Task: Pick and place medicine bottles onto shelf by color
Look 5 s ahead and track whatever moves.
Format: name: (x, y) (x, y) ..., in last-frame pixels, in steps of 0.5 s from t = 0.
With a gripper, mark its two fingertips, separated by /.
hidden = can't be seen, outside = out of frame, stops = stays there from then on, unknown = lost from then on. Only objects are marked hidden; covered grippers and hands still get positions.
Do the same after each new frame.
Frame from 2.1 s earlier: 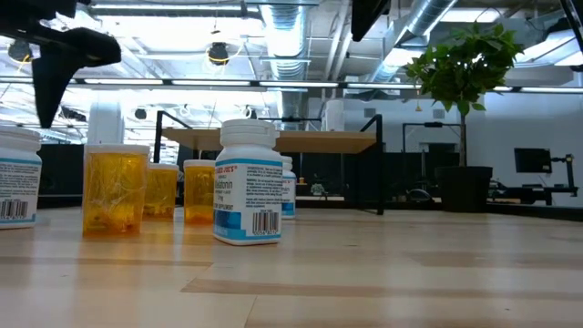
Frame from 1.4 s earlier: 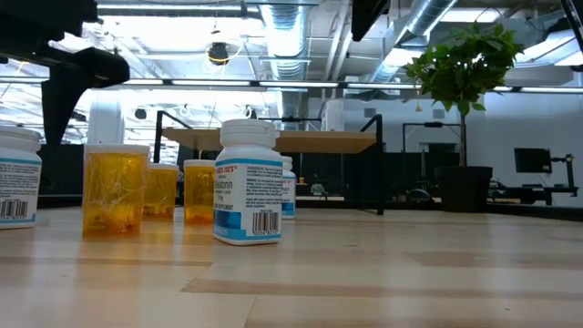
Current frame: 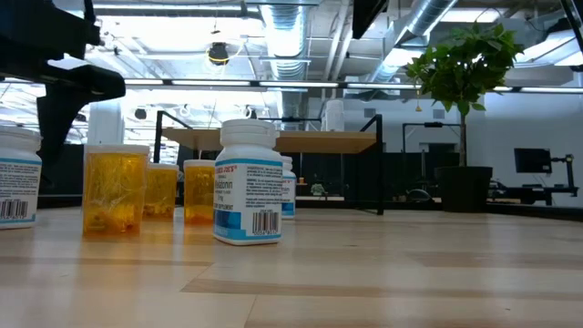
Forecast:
white bottle with blue label: (9, 177) (86, 105) (162, 33) (205, 63) (210, 112) (214, 121) stops
robot's left gripper: (49, 165)/outside (52, 153)/(12, 155) (171, 24)/(154, 22) (211, 53)/(207, 53) (208, 119)/(205, 119) (218, 115)/(214, 115) (222, 112)/(218, 114) (234, 96)/(230, 99) (247, 69)/(241, 59) (263, 43)/(253, 26) (297, 46)/(291, 35)
robot's right gripper: (357, 31)/(358, 39) (359, 31)/(359, 39) (361, 27)/(360, 34) (370, 6)/(367, 16) (370, 6)/(367, 16) (367, 11)/(365, 21) (367, 11)/(365, 21) (367, 11)/(365, 21) outside/(380, 4) outside outside

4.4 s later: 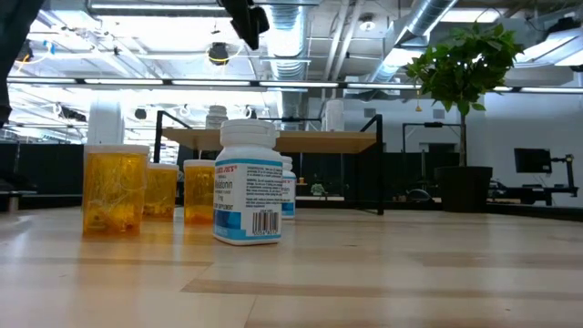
white bottle with blue label: (279, 188) (279, 188) (279, 188) (279, 188) (279, 188) (279, 188) (279, 188) (279, 188) (279, 188) (279, 188) (276, 169)
robot's left gripper: (255, 49)/(246, 33) (294, 39)/(289, 27) (291, 54)/(286, 41) (296, 48)/(291, 33) (298, 55)/(293, 41) (301, 103)/(298, 95) (291, 140)/(289, 137) (281, 145)/(279, 143) (283, 157)/(280, 158) (283, 173)/(280, 176) (276, 173)/(274, 173)
robot's right gripper: outside outside outside outside/(480, 3) outside/(429, 8) (465, 60)/(450, 71) (461, 65)/(448, 77) stops

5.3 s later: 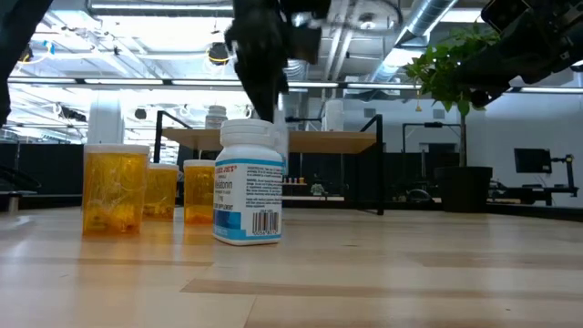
white bottle with blue label: (271, 142) (234, 77) (212, 94) (212, 108) (212, 115) stops
robot's left gripper: (271, 129)/(268, 125) (236, 70)/(232, 65) (214, 87)/(211, 86) (213, 98)/(210, 97) (215, 109)/(212, 109) (214, 107)/(210, 108) (225, 86)/(221, 89) (240, 35)/(233, 12) (284, 10)/outside (261, 63)/(222, 46) (271, 83)/(228, 70)
robot's right gripper: (461, 68)/(448, 81) (460, 66)/(447, 78) (460, 66)/(447, 78) (461, 67)/(448, 80) (461, 68)/(448, 80) (462, 73)/(449, 84) (462, 73)/(449, 84) (462, 73)/(449, 85) (462, 72)/(450, 86) (465, 81)/(453, 95) (471, 97)/(459, 109)

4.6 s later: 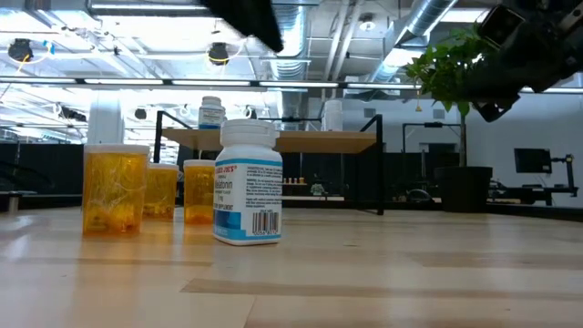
white bottle with blue label: (248, 182) (248, 182) (248, 182) (248, 182) (248, 182) (238, 154) (240, 81) (222, 67) (204, 93) (205, 106) (205, 107)
robot's left gripper: (279, 48)/(250, 35) (257, 96)/(208, 88) (267, 112)/(213, 109) (265, 146)/(206, 149) (280, 160)/(221, 166) (259, 161)/(224, 162) (254, 54)/(237, 46) (228, 60)/(224, 55) (206, 95)/(204, 92) (208, 101)/(207, 99) (211, 101)/(209, 98)
robot's right gripper: (465, 83)/(454, 97) (471, 97)/(459, 109) (471, 97)/(459, 109) (470, 96)/(459, 108) (471, 97)/(459, 110) (470, 97)/(459, 110) (470, 97)/(459, 110) (474, 105)/(462, 116) stops

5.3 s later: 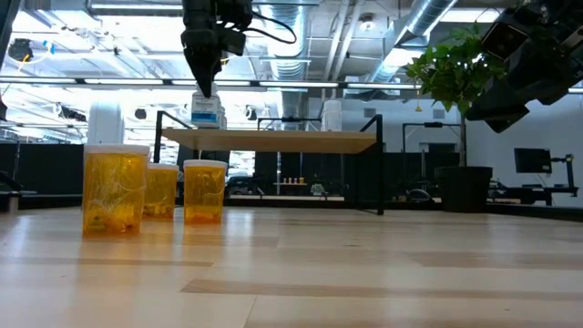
orange pill bottle: (204, 191) (204, 191) (204, 191) (204, 191) (204, 191) (204, 191) (204, 191) (204, 191) (204, 191) (207, 186) (224, 158)
robot's left gripper: (209, 101)/(207, 98) (209, 101)/(206, 98) (219, 78)/(217, 74) (221, 41)/(214, 20) (224, 99)/(215, 86) (216, 132)/(208, 127) (214, 130)/(205, 128) (215, 131)/(206, 126) (205, 153)/(192, 156) (219, 159)/(206, 164) (218, 181)/(204, 187)

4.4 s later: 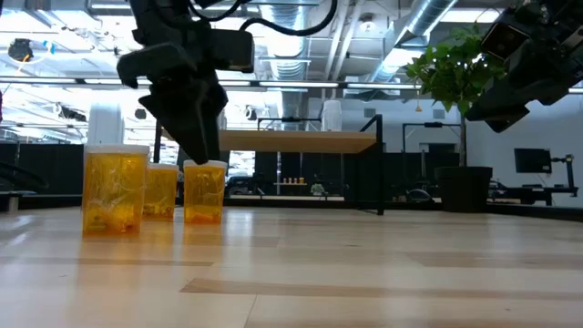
orange pill bottle: (204, 191) (221, 164) (238, 136) (253, 114) (261, 113) (269, 112) (272, 113) (271, 117) (271, 121) stops
robot's left gripper: (217, 161)/(203, 164) (222, 178)/(209, 185) (214, 184)/(205, 187) (268, 88)/(262, 83) (274, 69)/(278, 67) (273, 105)/(279, 105) (270, 114)/(275, 113) (269, 115)/(275, 114) (274, 122)/(279, 122) (275, 117)/(281, 117) (272, 117)/(280, 117)
robot's right gripper: (475, 107)/(464, 119) (476, 109)/(464, 120) (477, 115)/(466, 126) (477, 115)/(466, 126) (478, 116)/(466, 127) (479, 120)/(468, 130) (482, 124)/(470, 134) (482, 125)/(471, 135) stops

